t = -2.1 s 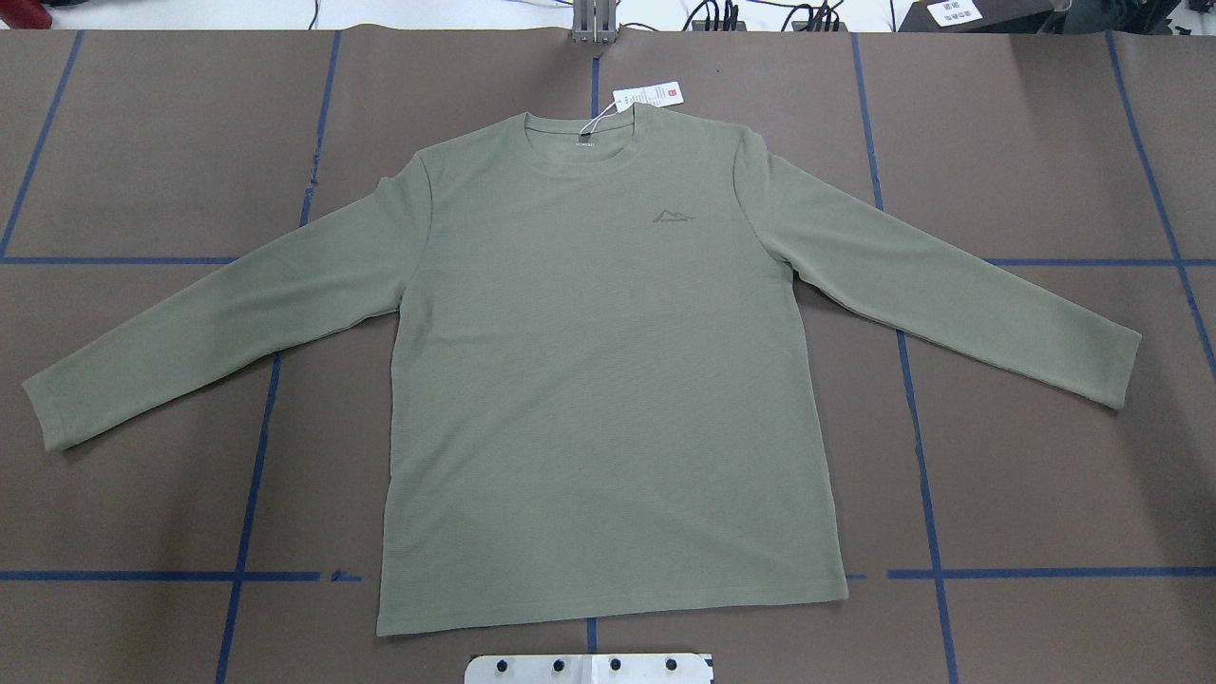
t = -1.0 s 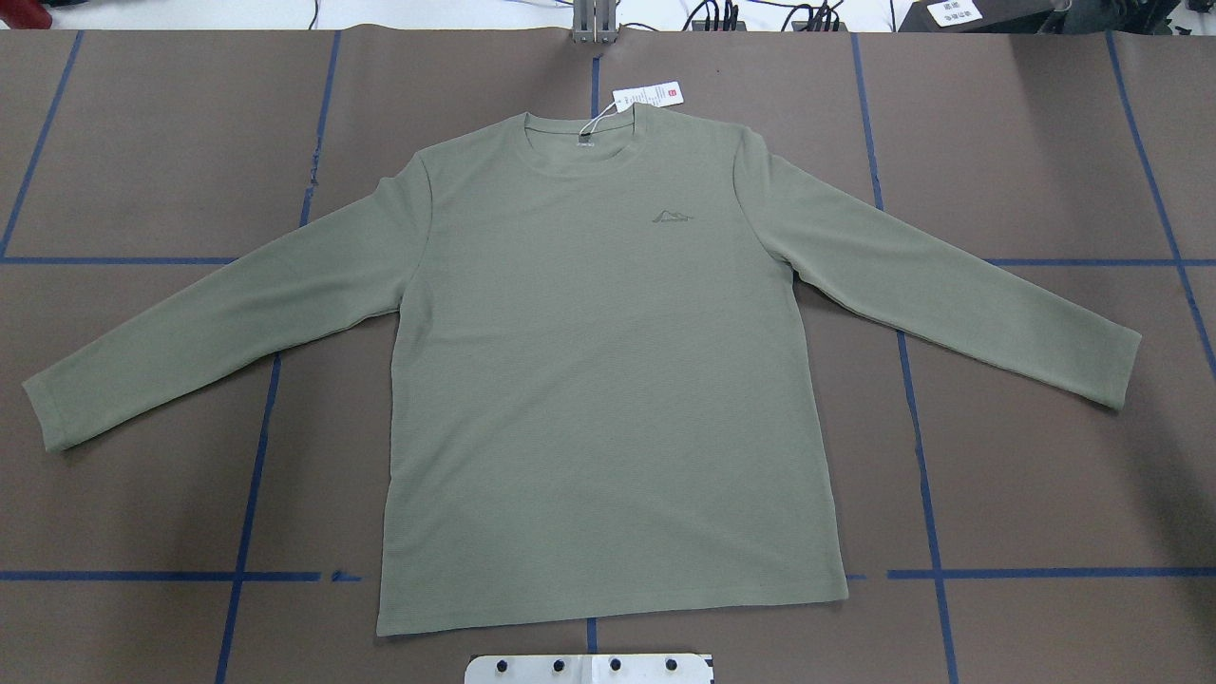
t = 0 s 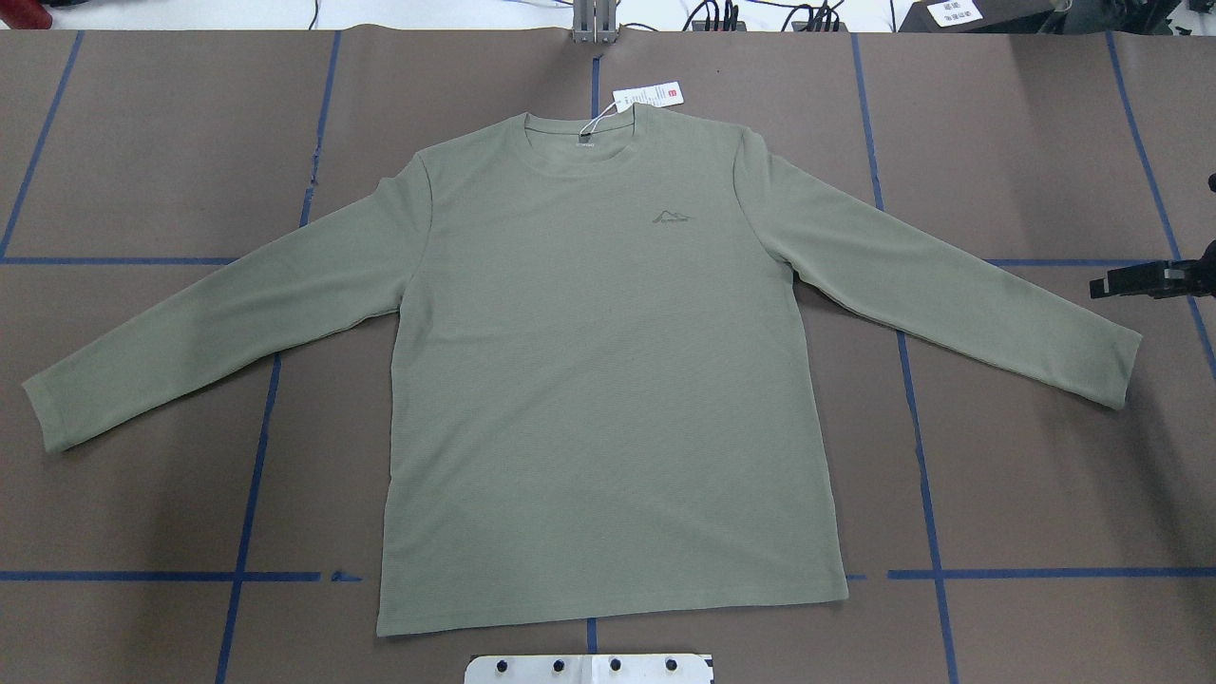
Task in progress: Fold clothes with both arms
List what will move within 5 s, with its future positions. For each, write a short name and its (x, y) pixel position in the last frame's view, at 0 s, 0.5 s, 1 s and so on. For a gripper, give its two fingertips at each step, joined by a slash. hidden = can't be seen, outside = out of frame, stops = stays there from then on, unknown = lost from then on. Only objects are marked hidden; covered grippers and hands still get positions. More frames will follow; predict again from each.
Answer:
robot's right gripper: (1098, 289)/(1157, 288) (1087, 322)/(1137, 324) (1100, 335)/(1152, 337) (1102, 336)/(1153, 339) (1103, 338)/(1150, 340) (1102, 337)/(1148, 339) (1109, 337)/(1131, 339) (1114, 332)/(1115, 332) (1101, 310)/(1102, 310) (1031, 249)/(1033, 249) (820, 190)/(821, 190)

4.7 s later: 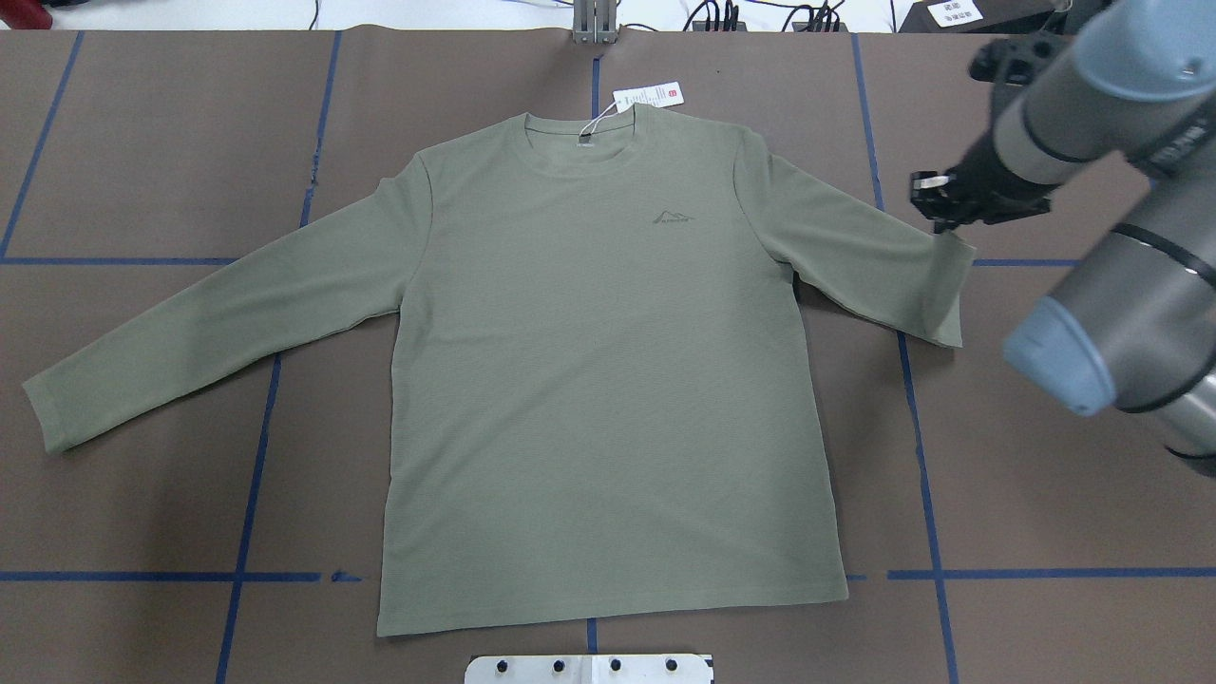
robot's left gripper: outside outside outside outside outside outside outside outside outside outside outside/(39, 409)
robot's right gripper: (948, 226)/(949, 226) (735, 151)/(737, 151) (557, 124)/(558, 124) (461, 210)/(463, 210) (431, 220)/(432, 220) (405, 201)/(450, 208) (471, 130)/(547, 140) (698, 68)/(776, 64) (912, 121)/(987, 107) (957, 147)/(1031, 133) (957, 145)/(1032, 132)

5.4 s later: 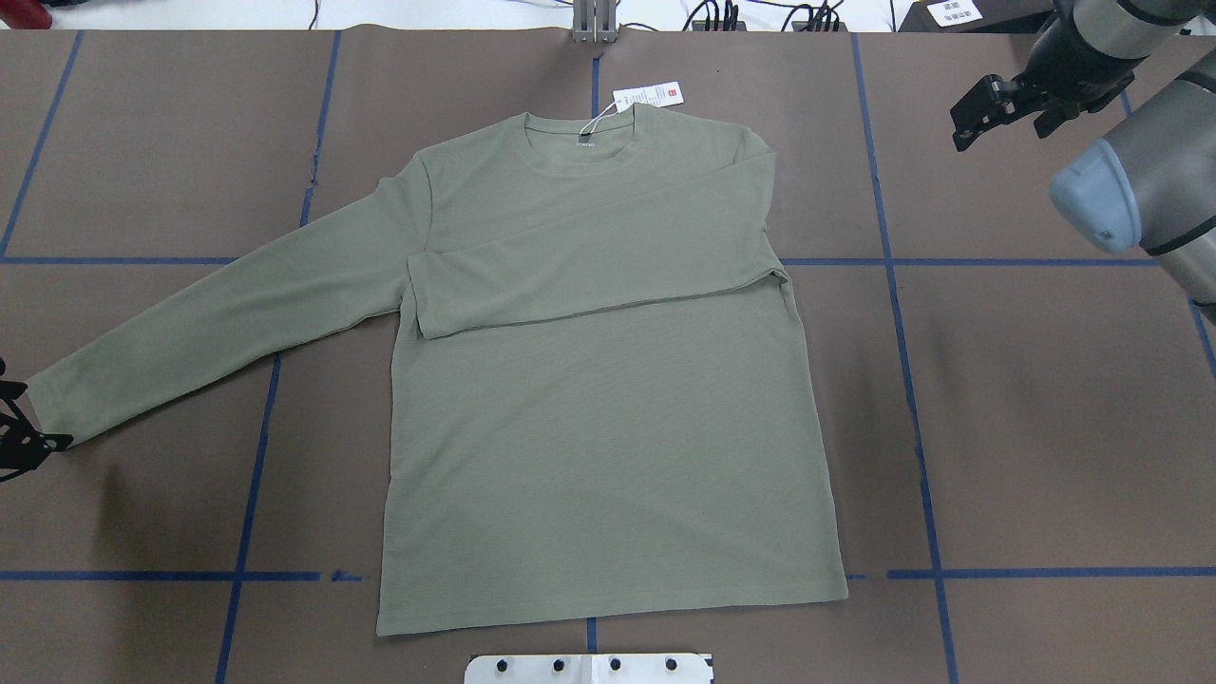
olive green long-sleeve shirt: (560, 367) (560, 367) (560, 367) (560, 367) (563, 366) (573, 364) (589, 364) (599, 368) stops
robot's left gripper: (24, 391)/(66, 439) (36, 407)/(74, 455) (43, 422)/(72, 459) (54, 437)/(57, 440) (57, 409)/(58, 410) (92, 289)/(93, 290) (267, 150)/(269, 151) (516, 131)/(517, 131) (673, 226)/(674, 227) (701, 298)/(713, 301) (666, 294)/(728, 307)
robot's right gripper: (958, 145)/(1033, 133) (959, 146)/(1034, 134) (957, 145)/(1033, 133) (956, 144)/(1032, 133) (985, 162)/(1061, 151) (1088, 181)/(1162, 161) (1124, 180)/(1198, 158) (1125, 180)/(1200, 158) (1126, 179)/(1202, 158) (1129, 179)/(1204, 158) (1115, 168)/(1191, 148)

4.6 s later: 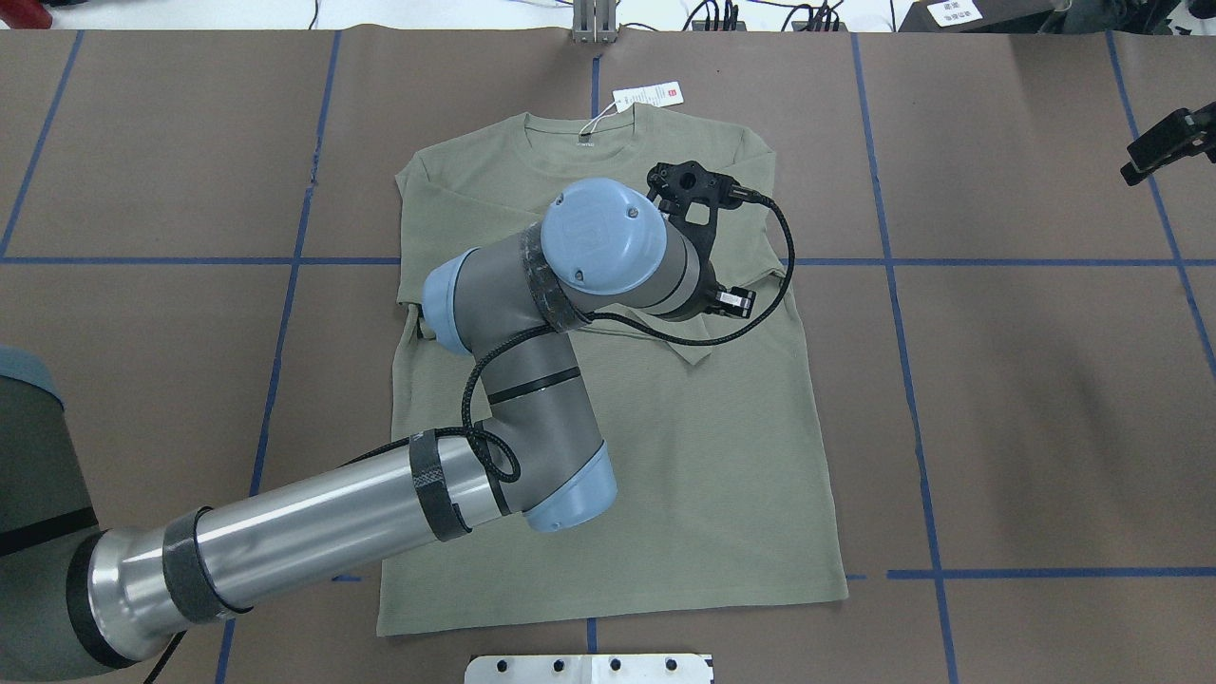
robot's left gripper: (700, 300)/(721, 306) (649, 287)/(720, 302) (514, 208)/(583, 227) (377, 128)/(439, 156) (303, 101)/(359, 133) stops
robot's right gripper: (1128, 178)/(1204, 157) (1109, 163)/(1185, 143) (978, 148)/(1055, 136) (815, 161)/(892, 152) (677, 211)/(750, 201) (628, 265)/(689, 255) (610, 288)/(662, 277) (618, 301)/(659, 291) (625, 303)/(661, 293) (634, 299)/(654, 294) (653, 285)/(654, 285)

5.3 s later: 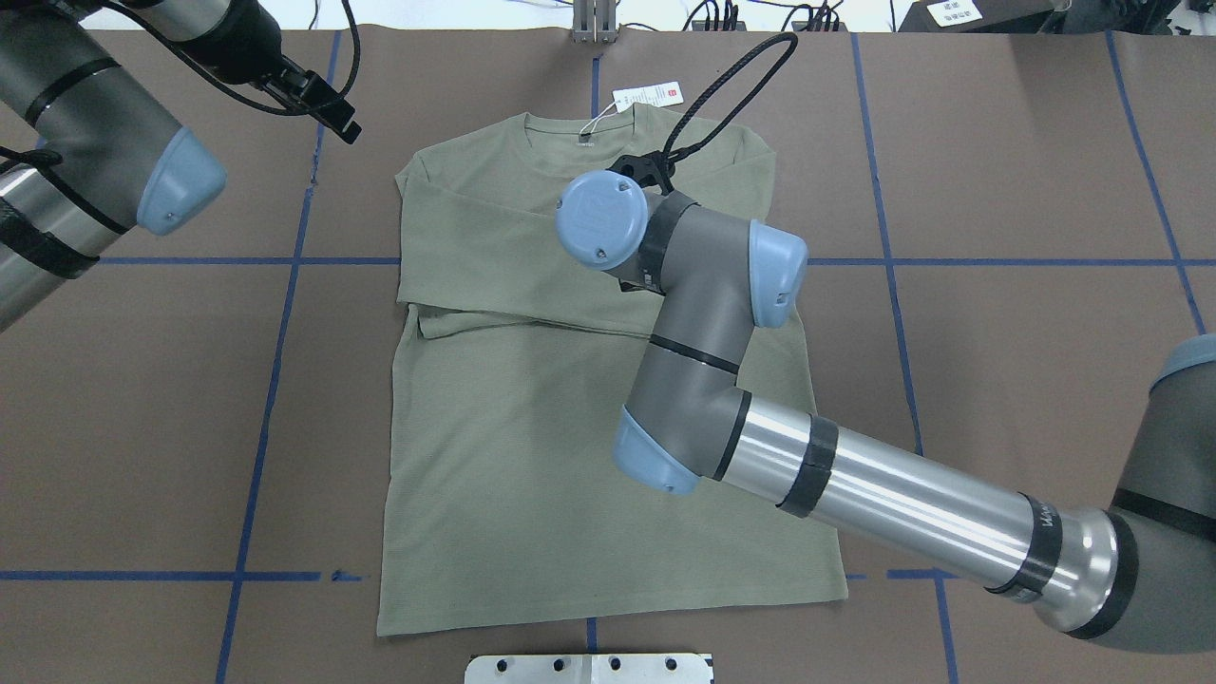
robot's left gripper: (300, 106)/(355, 137) (301, 106)/(356, 137) (299, 106)/(354, 138) (284, 116)/(342, 146) (227, 194)/(292, 213) (213, 336)/(283, 342) (276, 508)/(344, 493) (319, 590)/(381, 560) (353, 606)/(417, 576) (370, 610)/(433, 583) (376, 611)/(436, 585)
robot's right gripper: (687, 277)/(689, 276) (753, 263)/(755, 262) (756, 254)/(772, 247) (717, 251)/(784, 231) (754, 303)/(828, 305) (763, 409)/(835, 429) (796, 491)/(860, 517) stops

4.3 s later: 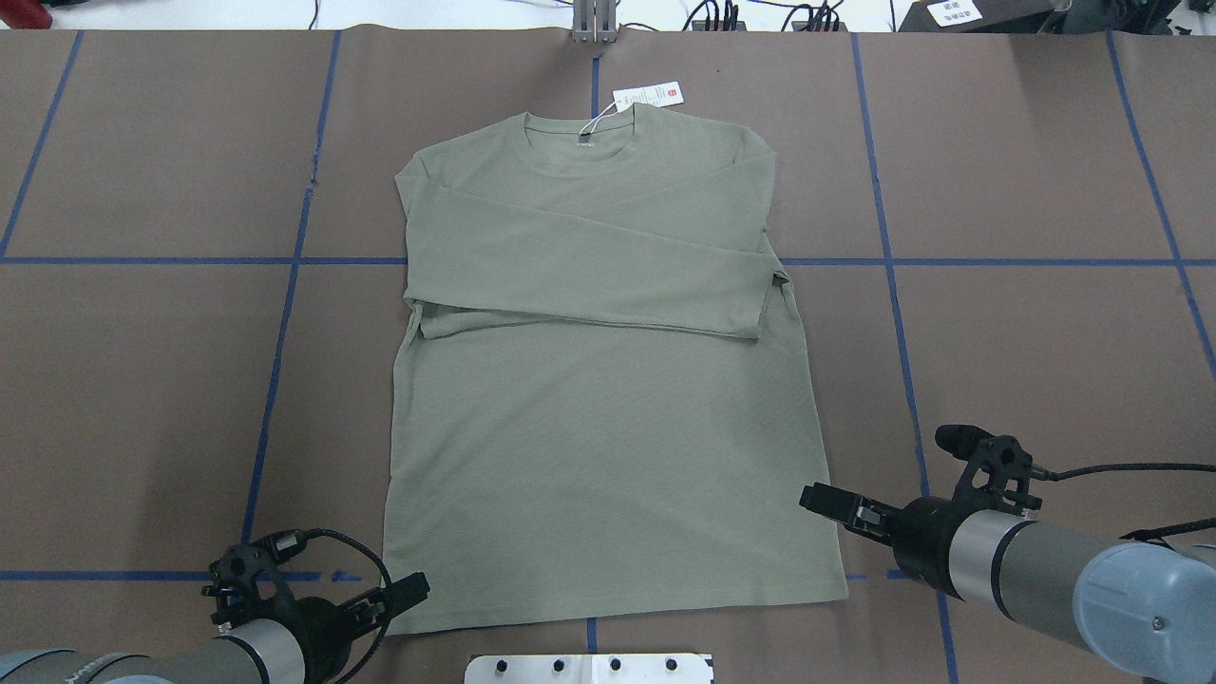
robot's left gripper: (360, 609)/(424, 581) (376, 611)/(437, 584) (385, 611)/(431, 592) (396, 624)/(418, 615) (413, 621)/(415, 620) (429, 602)/(431, 602) (437, 596)/(439, 595) stops
robot's right gripper: (804, 495)/(866, 522) (803, 495)/(866, 522) (801, 495)/(864, 522) (800, 496)/(862, 522) (805, 498)/(868, 525) (826, 503)/(887, 538) (840, 527)/(902, 561) (809, 557)/(860, 581) (804, 568)/(852, 588) (815, 575)/(857, 593) (817, 579)/(851, 594)

